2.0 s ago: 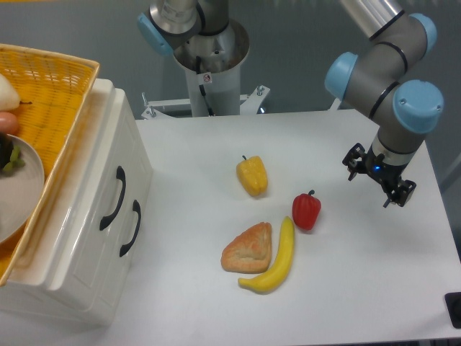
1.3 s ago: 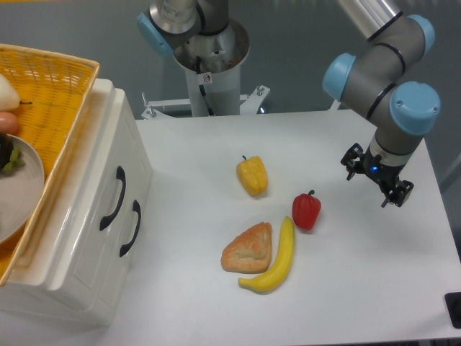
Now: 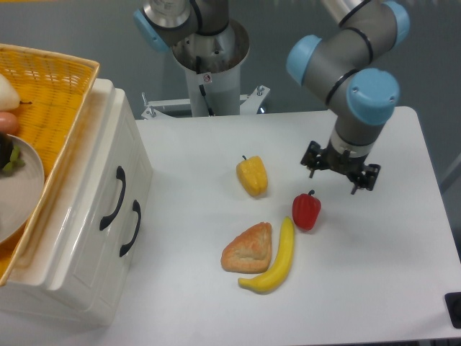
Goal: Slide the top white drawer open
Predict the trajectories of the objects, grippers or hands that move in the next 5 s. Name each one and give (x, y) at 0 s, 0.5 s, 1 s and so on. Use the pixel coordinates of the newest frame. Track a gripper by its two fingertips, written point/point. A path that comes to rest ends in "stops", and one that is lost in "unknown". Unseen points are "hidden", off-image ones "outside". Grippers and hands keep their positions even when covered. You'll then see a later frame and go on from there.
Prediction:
gripper: (351, 188)/(313, 173) (305, 196)/(265, 187) (254, 202)/(214, 191) (215, 200)/(174, 184) (186, 203)/(145, 185) (170, 202)/(128, 186) (165, 203)/(123, 188) (158, 206)/(116, 191) (156, 207)/(117, 194) (152, 206)/(118, 196) (142, 204)/(111, 194)

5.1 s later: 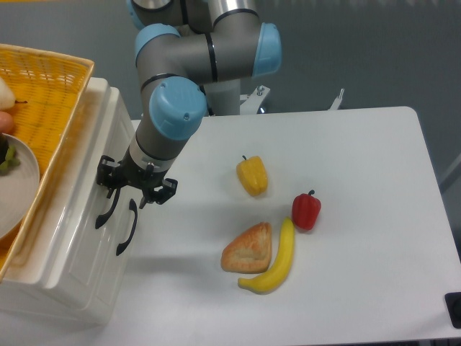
white drawer with black handle: (35, 190) (35, 190) (35, 190) (38, 191) (40, 191) (42, 192) (47, 192) (52, 194) (61, 195) (72, 196) (79, 198)
gripper: (141, 203)/(110, 193) (139, 203)/(112, 194) (135, 202)/(114, 195) (132, 201)/(116, 195) (130, 200)/(117, 196) (128, 199)/(120, 197) (135, 200)/(127, 198) (139, 201)/(131, 199) (147, 204)/(139, 202) (159, 206)/(151, 203) (166, 207)/(158, 205)

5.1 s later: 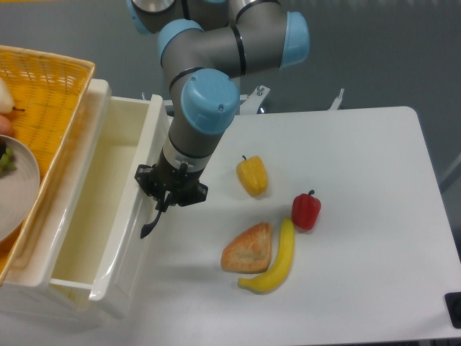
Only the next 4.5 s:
white drawer with black handle: (80, 198) (87, 199) (97, 200) (109, 202) (117, 203) (125, 203) stops
gripper: (166, 208)/(158, 205) (172, 209)/(164, 207) (182, 210)/(174, 208) (193, 210)/(186, 208) (200, 212)/(193, 209) (207, 212)/(199, 210) (212, 212)/(202, 209) (219, 213)/(199, 207) (226, 213)/(205, 207) (249, 211)/(216, 202)

